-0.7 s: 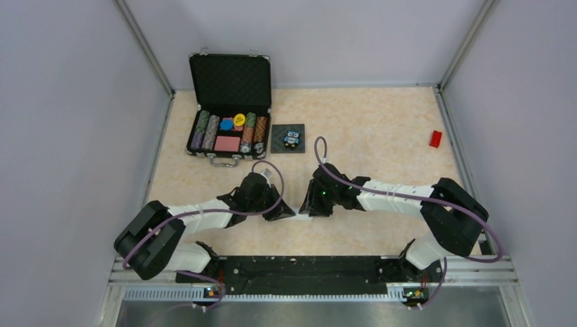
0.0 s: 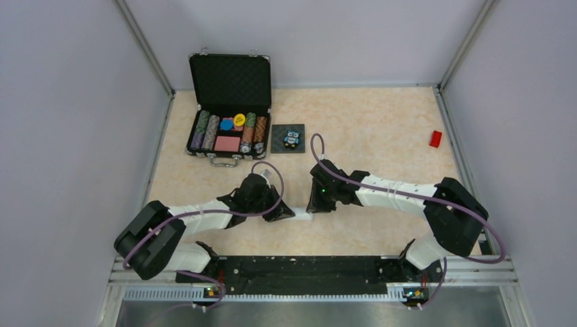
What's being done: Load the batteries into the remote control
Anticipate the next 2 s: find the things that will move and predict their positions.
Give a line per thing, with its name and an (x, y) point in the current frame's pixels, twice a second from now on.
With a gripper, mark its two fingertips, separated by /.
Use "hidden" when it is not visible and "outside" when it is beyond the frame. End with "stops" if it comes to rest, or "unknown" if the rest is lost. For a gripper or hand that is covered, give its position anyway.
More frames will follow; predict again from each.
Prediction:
robot's left gripper: (294, 214)/(294, 214) (294, 214)/(294, 214) (291, 213)/(292, 213) (264, 185)/(280, 179) (201, 192)/(221, 181)
robot's right gripper: (308, 210)/(311, 211) (308, 212)/(308, 212) (308, 208)/(312, 208) (329, 182)/(352, 184) (430, 170)/(452, 183)

